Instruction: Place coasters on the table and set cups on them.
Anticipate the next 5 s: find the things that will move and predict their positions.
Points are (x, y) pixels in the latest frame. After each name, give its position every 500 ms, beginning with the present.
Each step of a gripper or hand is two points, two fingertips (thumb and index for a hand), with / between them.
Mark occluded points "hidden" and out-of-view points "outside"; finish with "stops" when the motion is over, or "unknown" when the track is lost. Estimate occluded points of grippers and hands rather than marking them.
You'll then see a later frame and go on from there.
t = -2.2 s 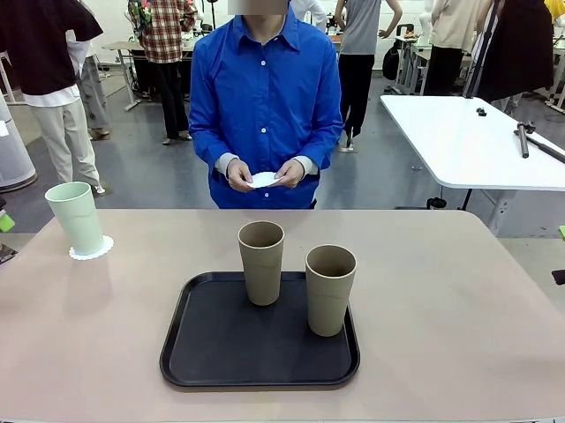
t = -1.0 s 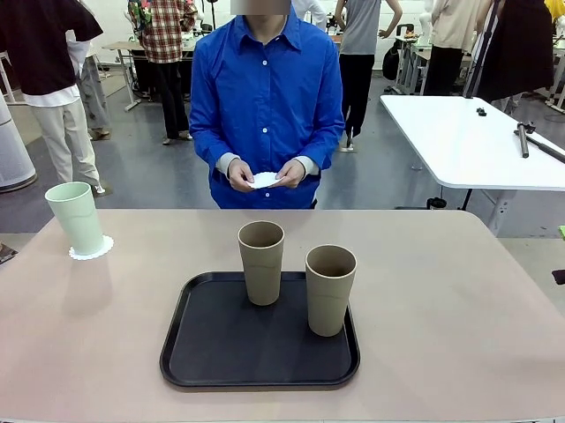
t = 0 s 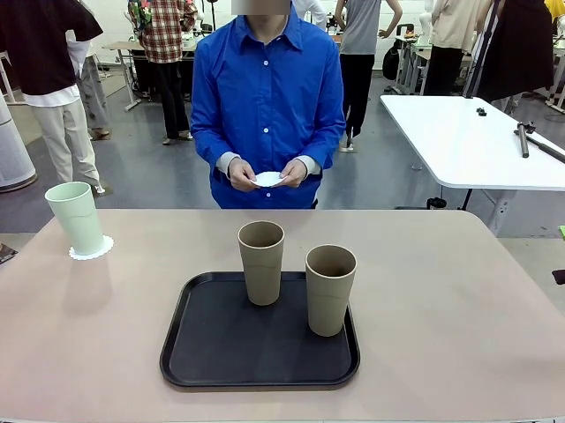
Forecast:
white scalloped coaster: (267, 180) (252, 176) (269, 240) stops
white scalloped coaster: (268, 179) (275, 171) (271, 163) (269, 164) (264, 172) (254, 178) (251, 181) (255, 182) (262, 181) (268, 178) (271, 177)
hand on the left: (255, 180)/(259, 186) (236, 174)/(245, 180) (253, 231)/(249, 237) (260, 231)/(252, 238) (248, 188)/(245, 201) (241, 176)/(239, 186) (242, 179)/(240, 186) (246, 180)/(243, 186) (254, 178)/(250, 184) (259, 176)/(255, 181) (263, 173)/(260, 179)
hand on the right: (281, 176)/(275, 185) (282, 169)/(275, 177) (278, 162)/(271, 168) (276, 163)/(269, 170) (268, 170)/(265, 178) (257, 175)/(256, 184) (256, 178)/(254, 187) (261, 179)/(257, 189) (270, 178)/(268, 187) (277, 176)/(277, 184) (280, 175)/(280, 182)
robot's left gripper: outside outside outside outside outside outside outside outside (18, 158)/(20, 162) (111, 204)/(104, 195) (152, 244)/(143, 229)

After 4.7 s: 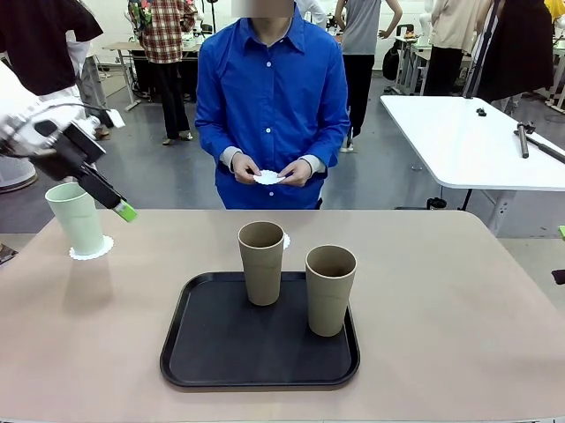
robot's left gripper: (131, 216)/(122, 204) (161, 256)/(152, 240) (161, 257)/(152, 240) (164, 255)/(159, 239) (183, 251)/(192, 229) (211, 274)/(220, 249) (221, 266)/(226, 242) (221, 266)/(226, 243) (228, 273)/(234, 251) (234, 275)/(241, 252) (241, 275)/(247, 252)

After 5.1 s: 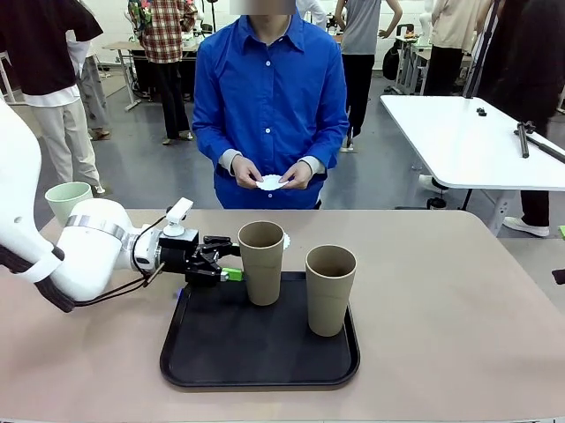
tan cup: (261, 263) (261, 263) (261, 263) (261, 263) (262, 260) (263, 227) (263, 186) (262, 180) (266, 179) stops
robot's left gripper: (243, 276)/(250, 253) (247, 282)/(254, 259) (254, 288)/(261, 264) (267, 294)/(275, 269) (279, 281)/(281, 274) (271, 278)/(277, 256) (275, 223)/(281, 202) (275, 215)/(280, 193) (273, 204)/(277, 186) (281, 193)/(282, 181) (275, 210)/(281, 197)

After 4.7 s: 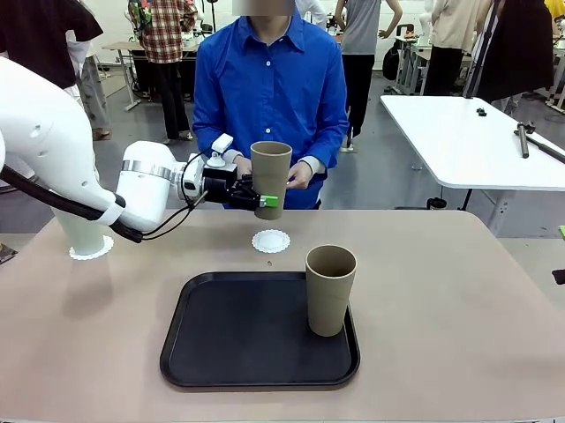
tan cup: (270, 179) (267, 183) (265, 187) (265, 190) (268, 197) (271, 203) (274, 208) stops
robot's left gripper: (280, 203)/(284, 190) (274, 210)/(280, 197) (275, 210)/(280, 197) (275, 215)/(281, 199) (279, 220)/(283, 205) (282, 226)/(285, 211) (284, 230)/(287, 216) (284, 231)/(286, 217) stops

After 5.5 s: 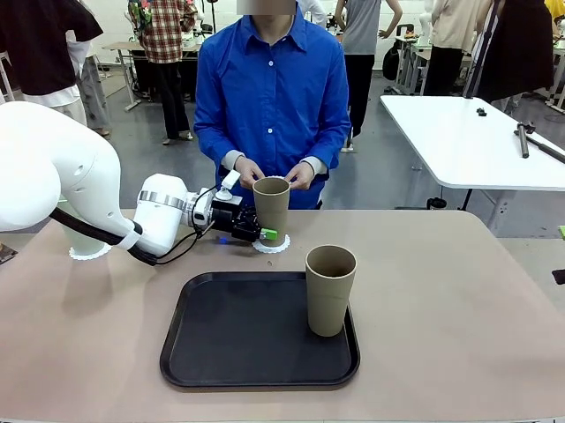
robot's left gripper: (278, 236)/(282, 220) (274, 237)/(279, 221) (268, 234)/(274, 218) (261, 233)/(267, 216) (236, 228)/(242, 212) (190, 226)/(194, 205) (177, 209)/(177, 185) (176, 207)/(175, 184) (176, 208)/(175, 185) (176, 208)/(175, 185) (138, 212)/(125, 192)

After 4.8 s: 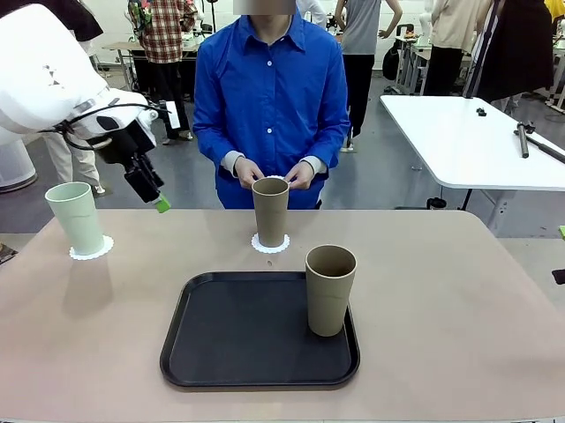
white scalloped coaster: (274, 183) (274, 183) (274, 183) (274, 183) (274, 183) (274, 183) (274, 183) (274, 181) (274, 177) (289, 175) (350, 194)
hand on the left: (265, 180)/(260, 186) (264, 180)/(260, 186) (264, 180)/(260, 186) (264, 180)/(260, 186) (264, 180)/(260, 186) (264, 180)/(260, 186) (264, 179)/(260, 186) (264, 178)/(260, 184) (265, 176)/(261, 182) (268, 171)/(267, 176) (270, 170)/(274, 173)
hand on the right: (284, 180)/(286, 187) (284, 180)/(286, 187) (284, 180)/(286, 187) (284, 180)/(286, 187) (284, 180)/(286, 187) (284, 180)/(286, 187) (284, 180)/(286, 186) (285, 179)/(286, 185) (287, 177)/(286, 183) (300, 175)/(298, 180) (358, 190)/(365, 195)
robot's left gripper: (164, 209)/(158, 188) (92, 222)/(70, 208) (46, 228)/(17, 221) (41, 227)/(10, 220) (42, 226)/(12, 221) outside outside outside outside stops

